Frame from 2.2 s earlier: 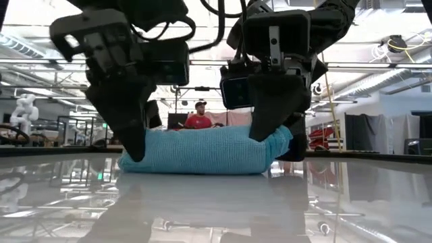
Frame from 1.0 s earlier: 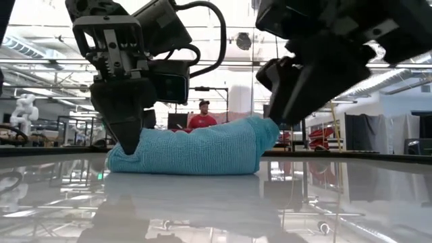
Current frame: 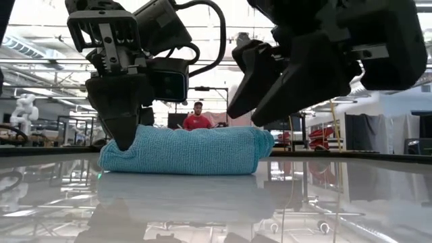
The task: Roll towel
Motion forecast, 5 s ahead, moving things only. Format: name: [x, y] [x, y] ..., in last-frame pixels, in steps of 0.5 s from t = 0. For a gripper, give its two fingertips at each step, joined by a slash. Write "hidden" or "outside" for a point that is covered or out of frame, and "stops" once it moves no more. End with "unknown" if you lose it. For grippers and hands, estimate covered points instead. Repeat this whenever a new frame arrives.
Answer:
blue towel: [185, 150] [177, 148] [181, 146] [203, 146] [233, 150] [228, 151] [222, 152] [219, 155] [222, 154] [232, 149] [235, 149]
robot's left gripper: [129, 153]/[128, 150] [130, 144]/[129, 141] [120, 142]/[119, 138] [125, 154]/[123, 151] [128, 156]/[125, 145] [167, 108]/[151, 89] [163, 118]/[133, 124] [167, 140]/[125, 155] [172, 165]/[153, 175] [169, 162]/[166, 162] [175, 142]/[173, 140]
robot's right gripper: [253, 118]/[232, 113] [244, 157]/[230, 149] [244, 158]/[243, 159] [271, 140]/[271, 142] [297, 154]/[298, 157] [291, 163]/[291, 167] [277, 161]/[277, 165] [273, 159]/[274, 163] [268, 156]/[269, 161] [276, 102]/[275, 123] [309, 58]/[285, 78]

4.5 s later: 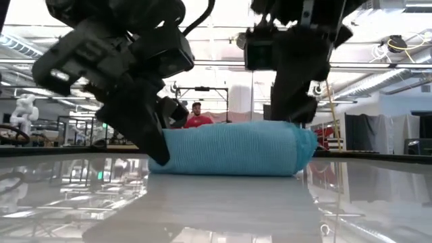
blue towel: [232, 149] [235, 149] [235, 151] [232, 151] [234, 149] [236, 147] [242, 149] [245, 151] stops
robot's left gripper: [169, 162]/[166, 162] [175, 142]/[173, 140] [174, 156]/[174, 153] [178, 146]/[178, 142] [190, 139]/[188, 114] [194, 118]/[188, 103] [189, 101]/[172, 95] [188, 147]/[174, 143] [187, 153]/[176, 144] [185, 149]/[178, 134] [184, 147]/[179, 130]
robot's right gripper: [276, 102]/[275, 123] [309, 58]/[285, 78] [300, 127]/[277, 120] [291, 152]/[278, 141] [290, 170]/[287, 169] [298, 170]/[296, 172] [297, 160]/[295, 163] [294, 157]/[293, 160] [297, 118]/[293, 135] [289, 48]/[277, 71] [293, 143]/[283, 150]

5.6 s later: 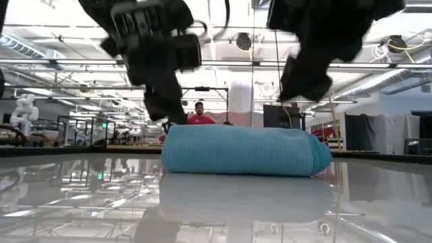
robot's left gripper: [183, 121]/[179, 101] [171, 35]/[167, 20] [124, 29]/[123, 17] [103, 68]/[102, 55] [99, 90]/[99, 78] [99, 96]/[99, 85] stops
robot's right gripper: [288, 88]/[281, 104] outside outside [363, 13]/[357, 27] [362, 57]/[358, 70] [355, 71]/[352, 83] [357, 85]/[355, 95] stops

